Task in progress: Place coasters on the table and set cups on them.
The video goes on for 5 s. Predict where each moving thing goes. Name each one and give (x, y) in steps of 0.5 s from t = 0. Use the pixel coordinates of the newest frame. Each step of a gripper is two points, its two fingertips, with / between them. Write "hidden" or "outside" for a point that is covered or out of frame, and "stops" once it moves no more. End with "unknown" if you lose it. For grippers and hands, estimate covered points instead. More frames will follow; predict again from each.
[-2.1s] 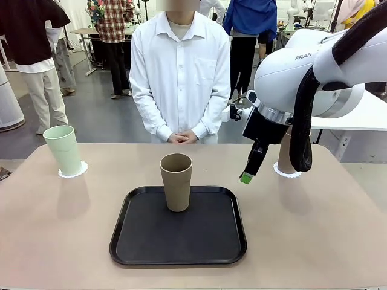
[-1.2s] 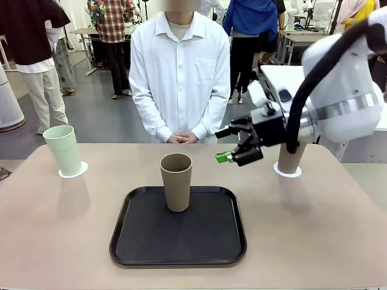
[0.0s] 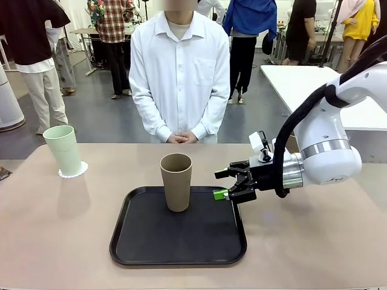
brown plastic cup: (177, 182) (177, 182) (177, 182) (175, 182) (174, 182) (172, 182) (169, 183) (166, 178) (160, 153) (157, 127) (166, 124)
robot's right gripper: (215, 177)/(214, 195) (211, 177)/(210, 195) (197, 177)/(196, 193) (189, 180)/(188, 196) (181, 178)/(181, 195) (171, 180)/(172, 197) (160, 186)/(160, 195) (159, 185)/(159, 194) (153, 150)/(152, 164) (148, 131)/(146, 146) (154, 129)/(152, 143)

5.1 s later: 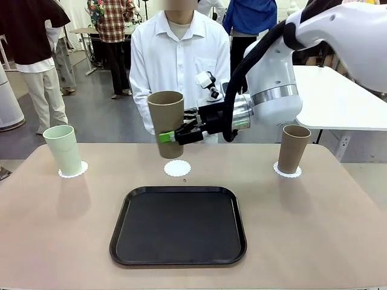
brown plastic cup: (167, 124) (174, 119) (177, 116) (178, 123) (180, 134) (181, 140) (178, 144) (177, 146) (177, 148) stops
robot's right gripper: (159, 126)/(158, 139) (170, 117)/(170, 126) (169, 118)/(169, 127) (169, 122)/(171, 132) (172, 136)/(175, 145) (174, 143)/(176, 152) (171, 145)/(172, 154) (170, 147)/(171, 155) (171, 148)/(173, 157) (171, 150)/(173, 159) (172, 152)/(174, 161)

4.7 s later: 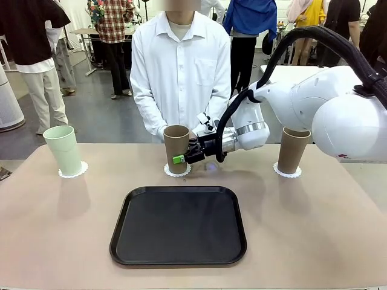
robot's right gripper: (171, 151)/(173, 160) (172, 152)/(174, 161) (174, 153)/(176, 162) (175, 153)/(178, 162) (180, 154)/(182, 163) (189, 153)/(191, 162) (215, 147)/(212, 153) (221, 122)/(207, 131) (230, 121)/(213, 132) stops

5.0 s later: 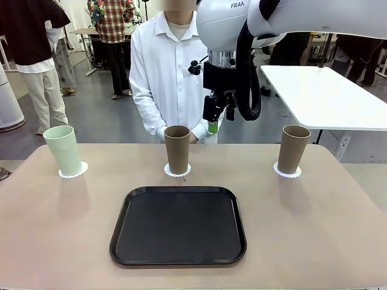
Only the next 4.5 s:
robot's right gripper: (230, 120)/(213, 131) (230, 120)/(213, 131) (230, 120)/(213, 131) (280, 127)/(259, 130) (332, 154)/(315, 146) (341, 151)/(341, 135) (345, 168)/(352, 149) (339, 172)/(343, 152) stops

